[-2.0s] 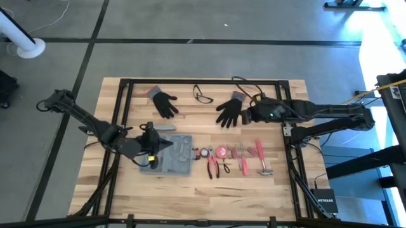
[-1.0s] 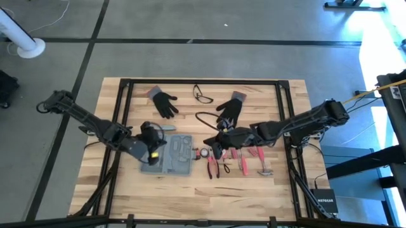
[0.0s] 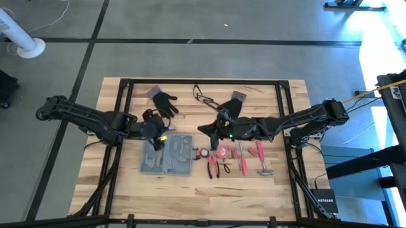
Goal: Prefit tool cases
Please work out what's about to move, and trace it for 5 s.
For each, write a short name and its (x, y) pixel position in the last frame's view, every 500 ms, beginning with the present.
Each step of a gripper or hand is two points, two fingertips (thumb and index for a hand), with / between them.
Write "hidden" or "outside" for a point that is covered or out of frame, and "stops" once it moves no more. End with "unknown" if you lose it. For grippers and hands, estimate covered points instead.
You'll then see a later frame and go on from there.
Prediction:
robot's right gripper: (199, 128)/(199, 127) (200, 118)/(200, 118) stops

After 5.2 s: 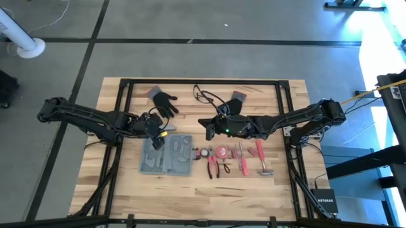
black tape roll: (204, 153) (204, 153) (204, 153) (204, 153) (204, 152) (204, 150) (204, 148) (197, 155) (190, 163) (184, 168) (184, 168)
robot's left gripper: (164, 131)/(164, 131) (164, 131)/(164, 131) (164, 131)/(164, 131) (164, 131)/(164, 131) (164, 131)/(164, 131) (164, 131)/(164, 131) (164, 131)/(164, 131) (164, 131)/(164, 131) (167, 131)/(167, 131) (166, 133)/(166, 133) (164, 147)/(164, 147)
robot's right gripper: (199, 120)/(199, 120) (199, 120)/(199, 120) (195, 139)/(197, 137) (203, 150)/(206, 144) (204, 148)/(207, 142) (205, 147)/(207, 141) (205, 146)/(206, 143) (204, 138)/(204, 138) (185, 152)/(185, 152) (176, 147)/(178, 146) (192, 164)/(194, 161)

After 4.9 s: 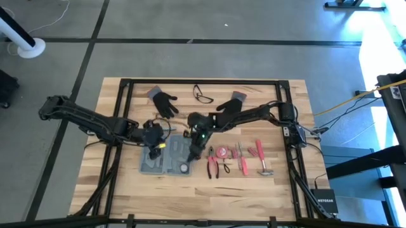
robot's left gripper: (165, 141)/(165, 141) (172, 156)/(173, 158) (175, 158)/(176, 163) (184, 161)/(187, 167) (184, 160)/(186, 166) (183, 163)/(185, 169) (184, 162)/(187, 168) (181, 160)/(182, 163) (184, 162)/(185, 164) stops
robot's right gripper: (188, 162)/(189, 159) (207, 141)/(210, 133) (236, 108)/(245, 103) (246, 105)/(254, 99) (245, 107)/(252, 100) (244, 107)/(252, 100) (242, 107)/(250, 100) (241, 106)/(248, 99) stops

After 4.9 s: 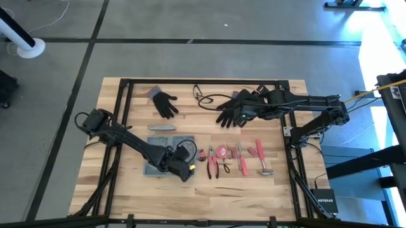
robot's left gripper: (184, 161)/(187, 166) (185, 162)/(186, 164) (182, 157)/(182, 157) (182, 162)/(183, 163) (183, 158)/(187, 163) (184, 160)/(188, 165) (183, 160)/(187, 166) (182, 160)/(184, 167) (187, 164)/(188, 170) (191, 164)/(192, 168) (192, 164)/(192, 167)
robot's right gripper: (239, 107)/(246, 99) (238, 106)/(245, 99) (234, 111)/(239, 103) (228, 126)/(233, 119) (226, 129)/(230, 121) (224, 129)/(229, 121) (220, 142)/(225, 135) (203, 169)/(208, 168) (195, 172)/(201, 171) (195, 167)/(201, 167) (193, 165)/(199, 165)

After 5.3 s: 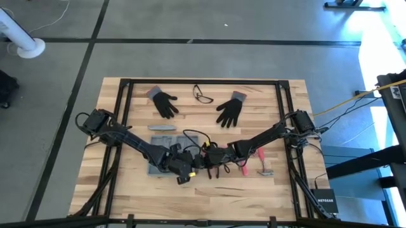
black tape roll: (192, 170) (189, 169) hidden hidden hidden hidden hidden hidden hidden hidden (195, 142)
robot's left gripper: (188, 163)/(189, 166) (182, 161)/(183, 164) (188, 162)/(189, 165) (188, 161)/(189, 167) (188, 159)/(190, 165) (186, 162)/(186, 162) (190, 143)/(190, 143) (194, 140)/(194, 140) (199, 138)/(198, 140) (199, 137)/(198, 141) (185, 137)/(185, 137)
robot's right gripper: (190, 165)/(195, 165) (189, 160)/(194, 160) (204, 137)/(209, 133) (224, 123)/(230, 119) (225, 121)/(232, 117) (226, 121)/(232, 117) (226, 119)/(233, 115) (226, 116)/(233, 113) (226, 115)/(233, 112) (226, 115)/(234, 112) (213, 129)/(213, 129)

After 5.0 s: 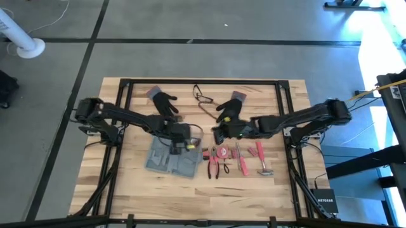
hand on the left: outside outside outside outside (8, 133)/(10, 139) (22, 126)/(20, 133) (42, 113)/(37, 120) (78, 83)/(74, 90) (123, 48)/(122, 55) (131, 42)/(130, 49) (139, 37)/(138, 43)
hand on the right: outside outside outside outside outside outside outside (95, 33)/(100, 33) (123, 24)/(126, 26) (158, 30)/(161, 32) (194, 36)/(197, 38)
robot's left gripper: (185, 137)/(185, 137) (165, 143)/(165, 143) (169, 148)/(169, 148) (170, 148)/(170, 148) (173, 147)/(173, 147) stops
robot's right gripper: (213, 129)/(213, 129) (197, 144)/(197, 144) (199, 143)/(199, 143) (197, 143)/(197, 143) (193, 139)/(193, 139) (194, 143)/(194, 143) (194, 136)/(194, 136) (196, 137)/(196, 137) (193, 138)/(193, 138) (191, 140)/(191, 140) (187, 143)/(187, 143)

